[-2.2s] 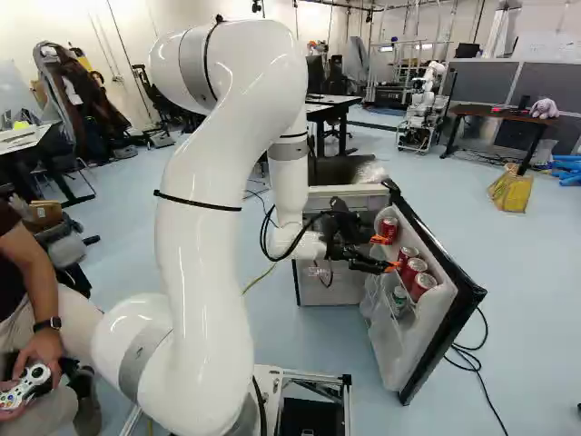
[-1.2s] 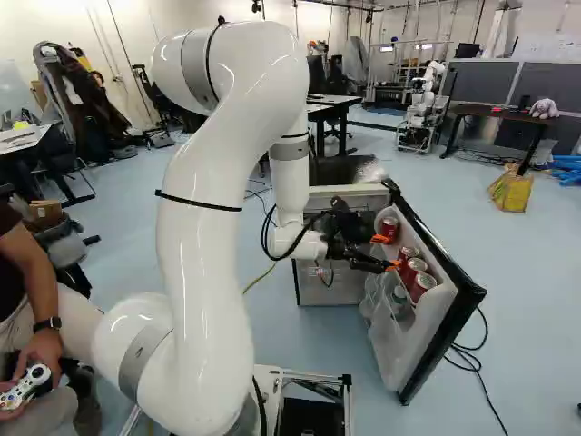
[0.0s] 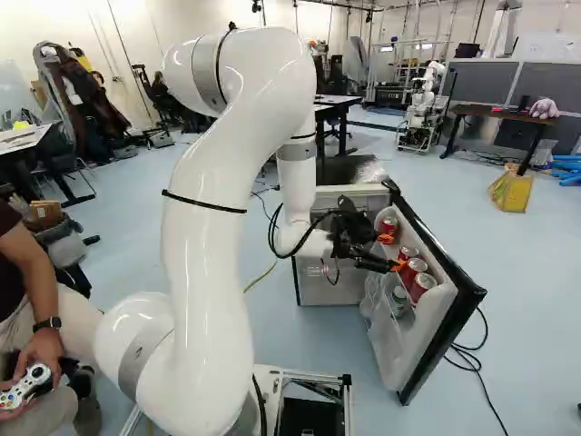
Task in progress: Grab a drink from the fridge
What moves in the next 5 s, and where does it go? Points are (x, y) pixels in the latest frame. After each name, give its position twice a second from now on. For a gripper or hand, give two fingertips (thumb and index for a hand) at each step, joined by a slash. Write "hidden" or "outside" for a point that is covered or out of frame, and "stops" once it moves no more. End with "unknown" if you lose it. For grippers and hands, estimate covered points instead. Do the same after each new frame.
human hand on the right: (15, 378)/(54, 387) (15, 378)/(54, 387) (18, 377)/(54, 387) (17, 378)/(54, 387) (14, 379)/(54, 387) (17, 378)/(54, 387) (17, 378)/(54, 387) (17, 378)/(54, 387) (25, 375)/(54, 387) (31, 373)/(54, 387) (19, 377)/(54, 387)

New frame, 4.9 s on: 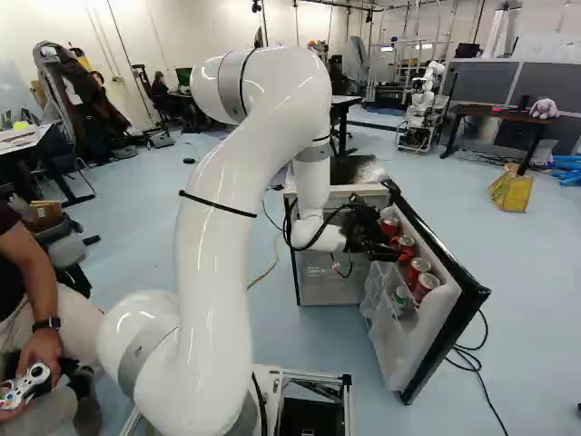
red soda can: (405, 251) (404, 251) (401, 249) (398, 248) (391, 243) (384, 236) (374, 232) (364, 226) (353, 221) (343, 216) (334, 213)
black mini fridge door: (419, 297) (420, 297) (418, 297) (415, 297) (405, 297) (398, 297) stops
black gripper with orange fingertips: (409, 256)/(403, 242) (409, 256)/(403, 242) (406, 255)/(400, 240) (403, 253)/(397, 239) (397, 249)/(390, 234) (390, 242)/(382, 228) (382, 237)/(372, 223) (372, 231)/(361, 218) (362, 224)/(350, 213) (352, 218)/(340, 207) (342, 215)/(329, 205)

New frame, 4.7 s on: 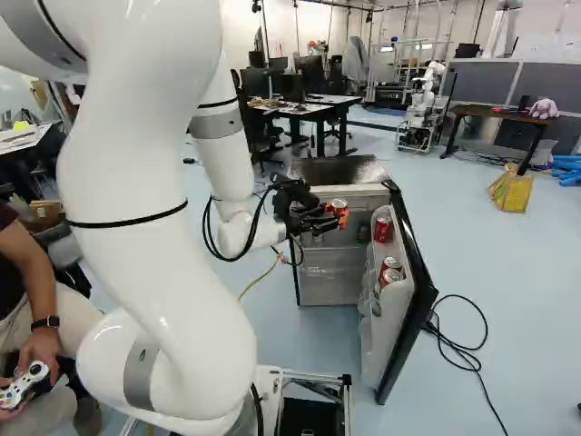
red soda can: (339, 214) (330, 213) (326, 209) (324, 203) (322, 196) (321, 190) (321, 182) (322, 175) (325, 171) stops
black gripper with orange fingertips: (348, 216)/(335, 206) (339, 213)/(325, 204) (333, 210)/(319, 201) (331, 204)/(315, 196) (330, 197)/(312, 191) (330, 190)/(311, 185) (331, 181)/(311, 178) (332, 173)/(312, 171) (334, 169)/(315, 167) stops

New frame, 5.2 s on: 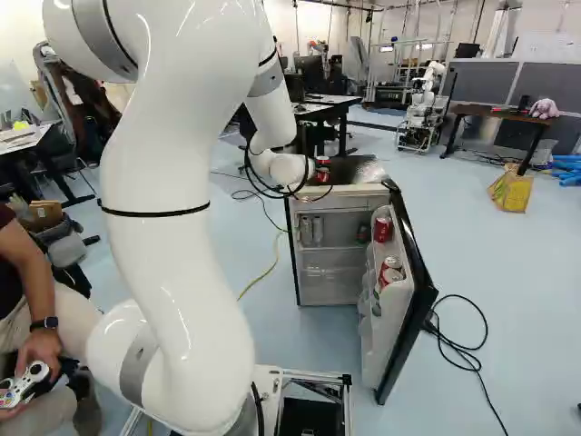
black gripper with orange fingertips: (331, 169)/(313, 167) (336, 171)/(310, 168) (340, 172)/(307, 169) (346, 177)/(309, 172) (356, 184)/(318, 177) (367, 192)/(327, 182) (376, 203)/(340, 191) (386, 216)/(353, 200) (399, 227)/(368, 208) (417, 233)/(385, 213) (437, 237)/(404, 216)
human hand on the right: (18, 376)/(52, 381) (16, 375)/(51, 382) (14, 375)/(51, 382) (12, 375)/(51, 382) stops

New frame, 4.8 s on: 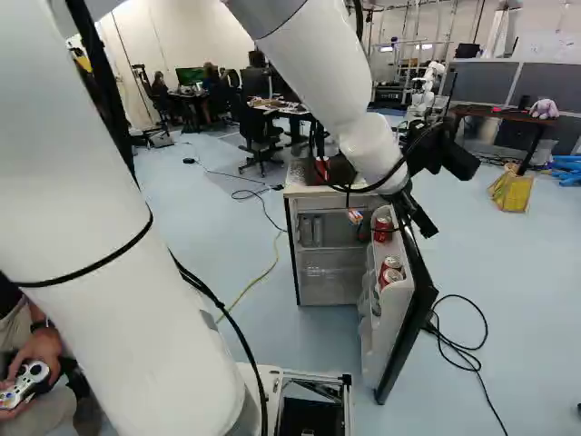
black mini fridge door: (395, 297) (395, 297) (395, 297) (395, 297) (395, 297) (395, 297) (395, 297) (395, 297) (384, 294) (369, 291) (362, 286)
black gripper with orange fingertips: (428, 235)/(397, 215) (450, 239)/(416, 218) (466, 248)/(434, 223) (460, 257)/(437, 230) (455, 264)/(434, 233) (449, 270)/(429, 236) (446, 275)/(424, 239) (439, 276)/(417, 238) (429, 276)/(406, 238) (418, 275)/(395, 238) (405, 275)/(380, 237)

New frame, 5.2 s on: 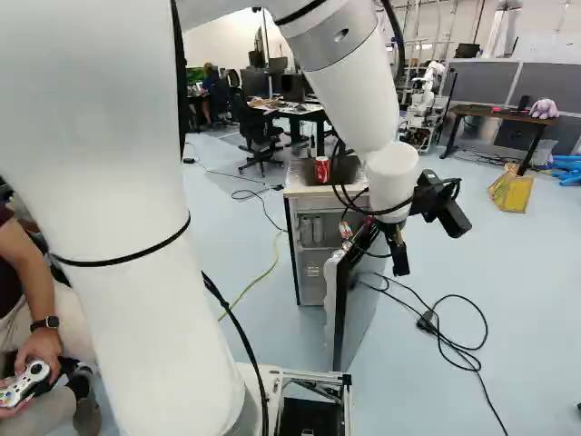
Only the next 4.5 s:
black mini fridge door: (359, 284) (352, 280) (348, 274) (345, 269) (343, 265) stops
black gripper with orange fingertips: (400, 274)/(374, 237) (386, 272)/(360, 234) (372, 272)/(347, 230) (373, 273)/(345, 228) (376, 275)/(343, 227) (363, 271)/(330, 234) (360, 272)/(320, 241) (369, 269)/(323, 249) (376, 257)/(326, 249) (375, 246)/(326, 247)

